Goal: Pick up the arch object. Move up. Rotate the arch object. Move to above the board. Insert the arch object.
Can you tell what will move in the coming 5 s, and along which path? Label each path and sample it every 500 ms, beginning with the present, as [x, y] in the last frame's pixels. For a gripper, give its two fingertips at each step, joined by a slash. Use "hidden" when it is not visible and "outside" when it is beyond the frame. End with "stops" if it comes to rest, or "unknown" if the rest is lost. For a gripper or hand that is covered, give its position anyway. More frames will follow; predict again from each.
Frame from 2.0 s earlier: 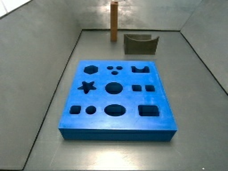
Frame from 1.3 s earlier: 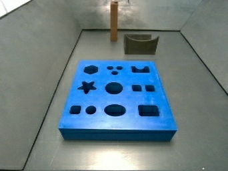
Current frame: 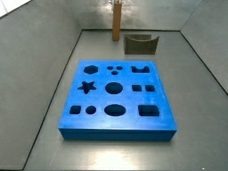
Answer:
brown arch block: [116, 21] [114, 16] [112, 11] [109, 7] [106, 12] [103, 17] [101, 24] [102, 31] stops
gripper: [121, 11]/[112, 11] [120, 11]/[111, 11] outside outside outside outside [106, 14]/[95, 13] [107, 21]/[96, 21] [107, 21]/[96, 21] [113, 19]/[90, 19] [113, 2]/[88, 2]

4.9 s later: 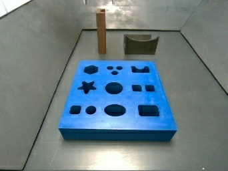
brown arch block: [102, 31] [102, 31] [102, 31] [102, 31] [102, 31] [102, 31] [102, 31] [103, 28] [106, 19] [109, 11] [111, 2]
gripper: [113, 4]/[88, 4] [112, 3]/[88, 2] [110, 5]/[90, 1] [107, 6]/outside [102, 6]/outside [99, 7]/outside [99, 23]/[101, 14] [102, 25]/[102, 21] [106, 9]/[106, 6] outside outside

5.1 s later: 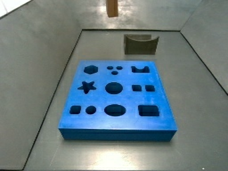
brown arch block: [112, 1] [112, 1] [112, 1] [109, 1] [107, 1] [111, 2] [125, 4] [135, 9] [146, 18] [153, 25] [154, 32]
gripper: outside outside outside outside outside outside outside outside outside [167, 15]/[150, 14] [164, 25]/[147, 23]

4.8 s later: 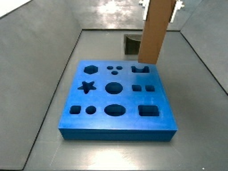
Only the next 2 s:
brown arch block: [155, 30] [152, 34] [148, 39] [148, 44] [150, 50]
gripper: [167, 22]/[150, 21] [158, 33]/[143, 31] [157, 35]/[142, 33] [156, 35]/[141, 34] [158, 44]/[144, 44]

